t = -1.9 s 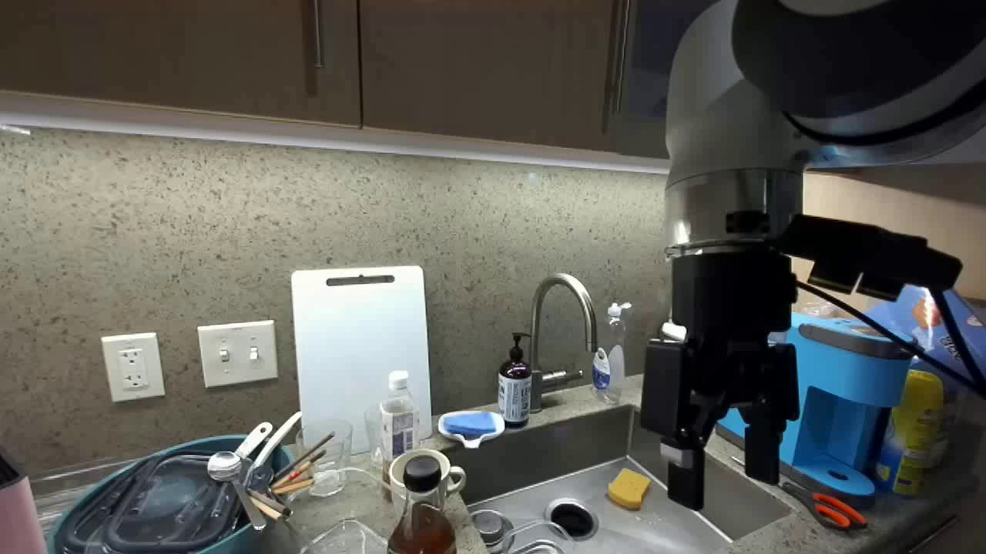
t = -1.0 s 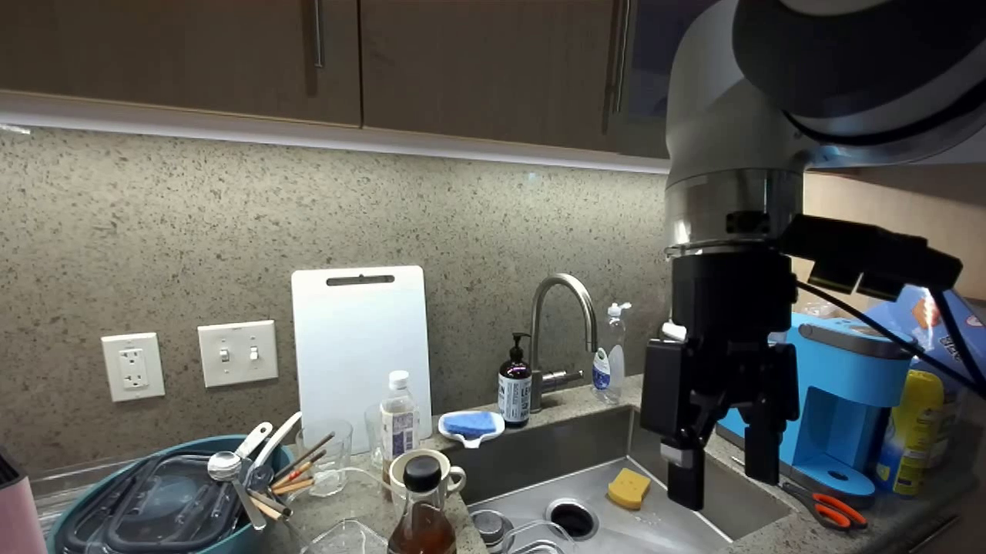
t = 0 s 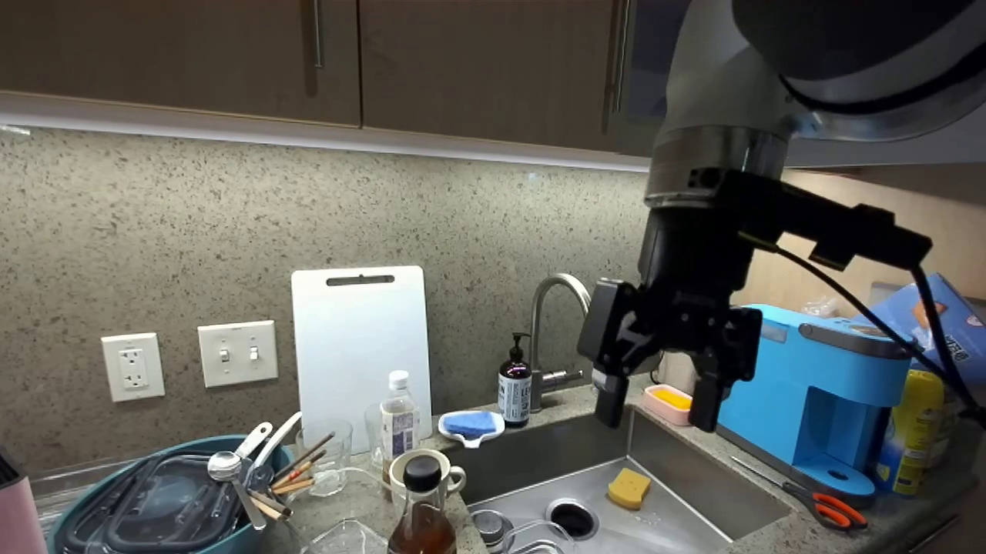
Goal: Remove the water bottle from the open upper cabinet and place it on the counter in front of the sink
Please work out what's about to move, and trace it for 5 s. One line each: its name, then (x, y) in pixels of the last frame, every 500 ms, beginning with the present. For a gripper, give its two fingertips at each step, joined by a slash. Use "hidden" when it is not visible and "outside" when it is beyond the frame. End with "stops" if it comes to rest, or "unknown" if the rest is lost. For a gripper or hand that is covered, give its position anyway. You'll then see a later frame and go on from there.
gripper: (698, 430)/(610, 426) (686, 361)/(594, 339) (701, 313)/(619, 283) (766, 240)/(695, 203) (753, 217)/(688, 178) (765, 131)/(717, 92) (773, 119)/(727, 80) (761, 72)/(730, 25) (759, 65)/(731, 19) (758, 65)/(731, 19) (764, 61)/(739, 17)

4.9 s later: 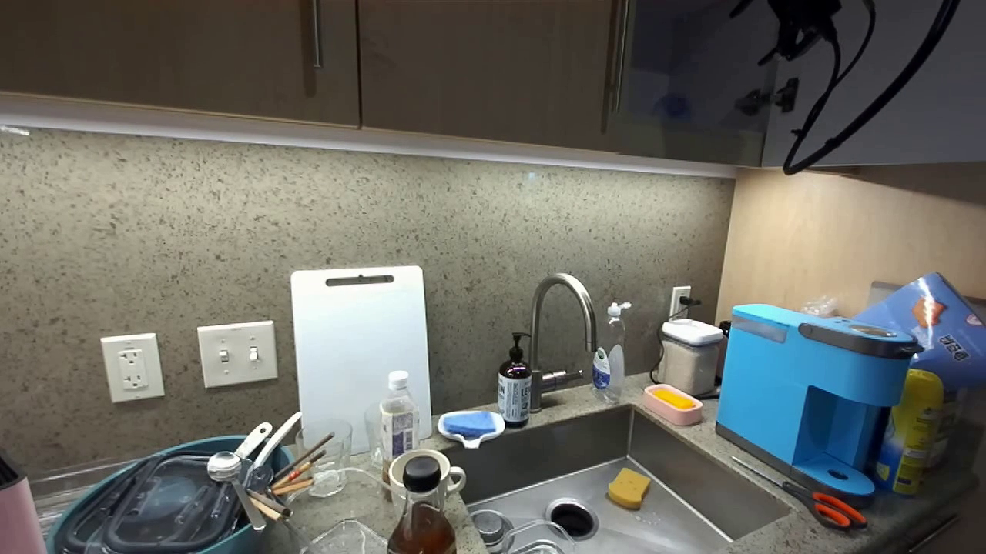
gripper: (762, 61)/(736, 16) (761, 63)/(737, 21) (757, 72)/(732, 30) (770, 83)/(739, 47) (771, 85)/(739, 49) (735, 113)/(702, 80) (722, 123)/(691, 91) (718, 111)/(691, 75) (717, 112)/(690, 76) (719, 115)/(693, 80) (710, 122)/(684, 88)

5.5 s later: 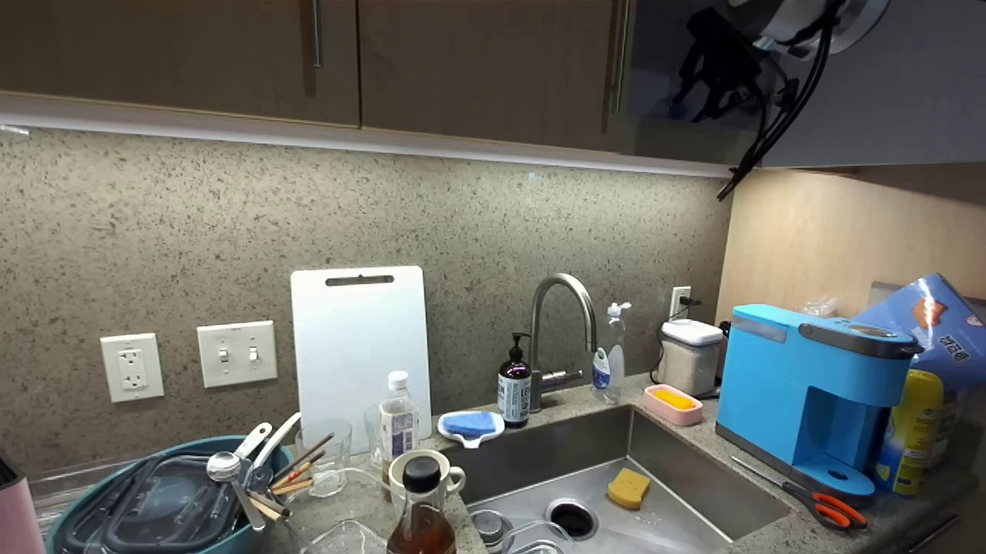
clear water bottle with blue cap: (659, 105) (654, 105) (650, 105) (650, 105) (650, 105) (650, 105) (650, 105) (650, 105) (650, 105) (662, 102) (681, 98)
gripper: (692, 122)/(677, 101) (679, 114)/(677, 110) (679, 112)/(674, 105) (679, 125)/(666, 105) (676, 126)/(653, 93) (670, 125)/(648, 92) (663, 126)/(642, 92) (653, 127)/(635, 99) (646, 122)/(636, 107) (648, 107)/(640, 93) (669, 91)/(657, 78)

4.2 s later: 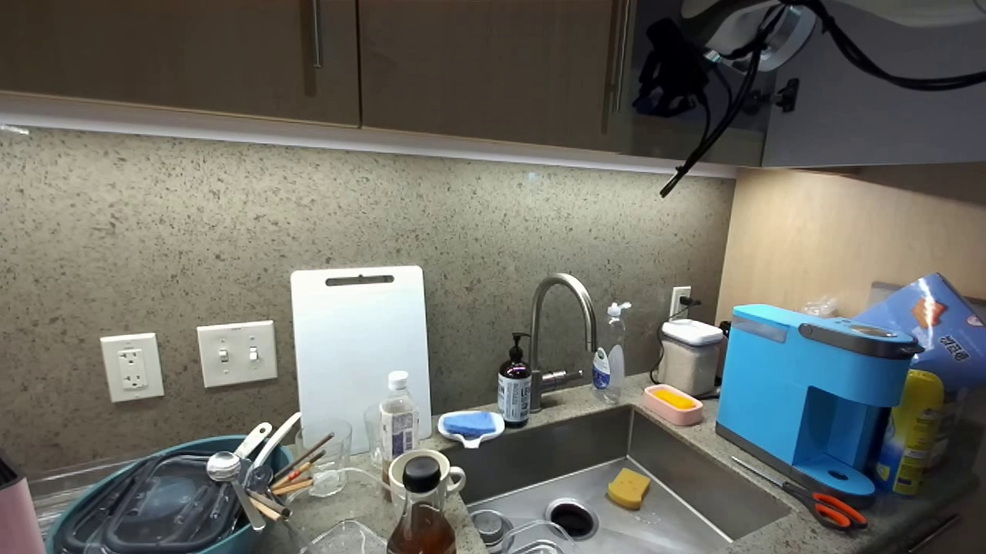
clear water bottle with blue cap: (650, 105) (669, 101) (689, 97) (696, 94) (695, 93) (705, 82) (714, 69) (715, 73) (738, 66) (761, 94) (773, 107)
gripper: (645, 119)/(636, 105) (654, 94)/(645, 79) (687, 90)/(673, 78) (701, 87)/(686, 75) (699, 92)/(682, 81) (726, 70)/(704, 59) (744, 49)/(721, 38) (741, 57)/(718, 45) (798, 35)/(770, 22) (847, 46)/(814, 30) (845, 58)/(812, 43)

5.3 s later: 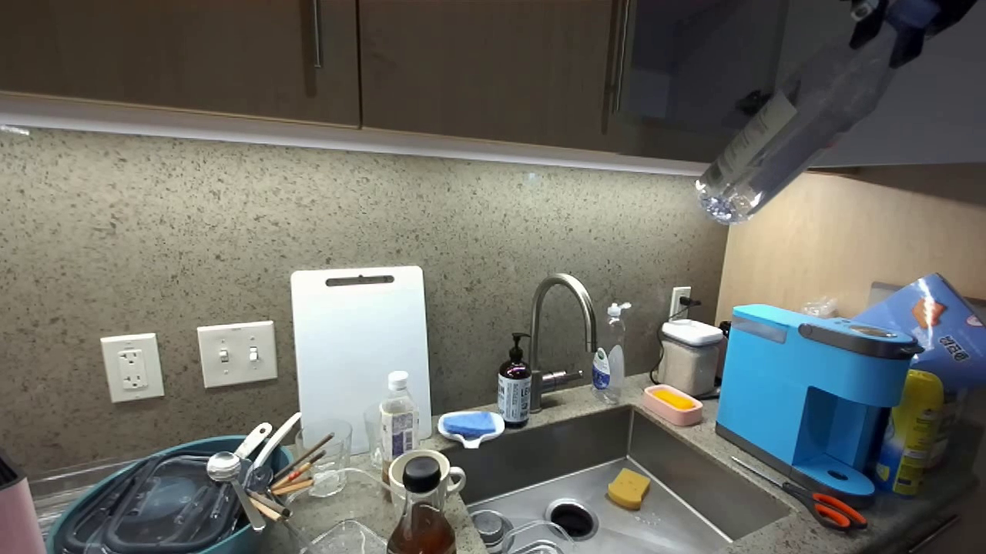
clear water bottle with blue cap: (800, 122) (883, 158) (900, 172) (905, 211) (934, 266) (951, 272) (881, 336) (810, 401) (812, 410) (805, 439) (798, 463)
gripper: (905, 60)/(869, 45) outside outside outside/(978, 121) outside outside (954, 241)/(925, 239) (874, 337)/(849, 339) (873, 341)/(849, 344) (859, 378)/(835, 382) (840, 398)/(817, 402)

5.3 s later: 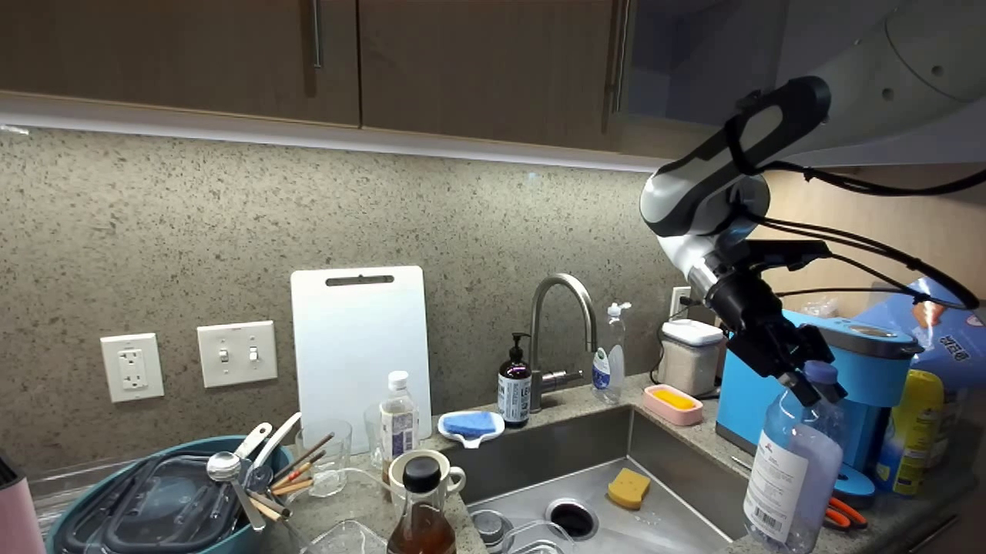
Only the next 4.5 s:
clear water bottle with blue cap: (796, 468) (775, 488) (765, 502) (779, 507) (778, 508) (766, 505) (752, 499) stops
gripper: (839, 399)/(816, 403) (811, 423)/(789, 428) (795, 441)/(774, 447) (814, 444)/(792, 450) (812, 447)/(790, 452) (791, 442)/(770, 447) (782, 437)/(758, 444) (791, 424)/(745, 437) stops

